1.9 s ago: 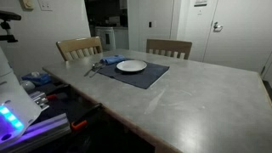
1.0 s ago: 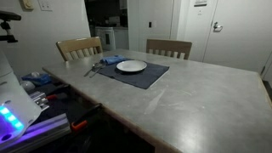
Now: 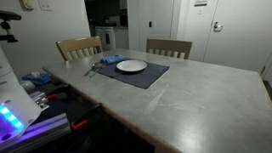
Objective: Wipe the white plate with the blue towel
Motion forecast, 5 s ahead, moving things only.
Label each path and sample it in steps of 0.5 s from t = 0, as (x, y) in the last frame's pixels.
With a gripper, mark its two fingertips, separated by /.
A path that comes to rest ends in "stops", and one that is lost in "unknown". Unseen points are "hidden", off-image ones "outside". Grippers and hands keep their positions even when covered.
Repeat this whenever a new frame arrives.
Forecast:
gripper: outside outside (95, 7)/(87, 10) (96, 10)/(89, 13) (95, 20)/(87, 17) (106, 31)/(98, 28) (109, 41)/(101, 38) (109, 46)/(102, 42) (114, 56)/(107, 53) (121, 57)/(114, 55) (121, 61)/(113, 60)

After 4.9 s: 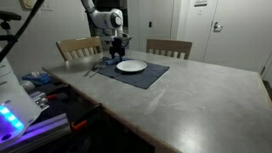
blue towel: (114, 60) (114, 60) (113, 60) (113, 59) (113, 59) (114, 58) (116, 58) (116, 54) (118, 51) (124, 52) (129, 54)
gripper: (121, 61)/(113, 60) (118, 60)/(111, 57) (118, 61)/(111, 58) (118, 61)/(113, 58) (117, 59)/(115, 59) (120, 60)/(119, 59) (119, 59)/(119, 59) (119, 57)/(118, 57) (121, 48)/(120, 48) (126, 45)/(125, 45) (134, 52)/(133, 52)

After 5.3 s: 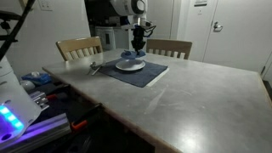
blue towel: (133, 54) (128, 59) (128, 60) (125, 62) (126, 63) (128, 64) (125, 63) (120, 61) (121, 62) (128, 64) (128, 64)
gripper: (138, 55)/(137, 55) (133, 59)/(132, 59) (132, 61)/(131, 61) (130, 64)/(129, 64) (125, 66)/(124, 66) (131, 67)/(130, 67) (133, 65)/(132, 65) (123, 64)/(122, 63) (127, 67)/(127, 67) (134, 67)/(134, 66) (131, 64)/(131, 63)

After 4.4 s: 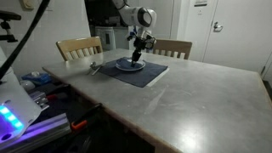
blue towel: (128, 64) (128, 64) (127, 64) (127, 63) (130, 61) (129, 51) (121, 46) (117, 49) (117, 55) (118, 57) (117, 57)
gripper: (133, 67)/(132, 67) (133, 64)/(133, 64) (124, 64)/(123, 64) (132, 67)/(131, 67) (136, 65)/(135, 64) (136, 53)/(135, 53) (124, 45)/(123, 45) (120, 49)/(119, 49) (121, 56)/(120, 56) (122, 58)/(120, 57) (125, 56)/(119, 53)

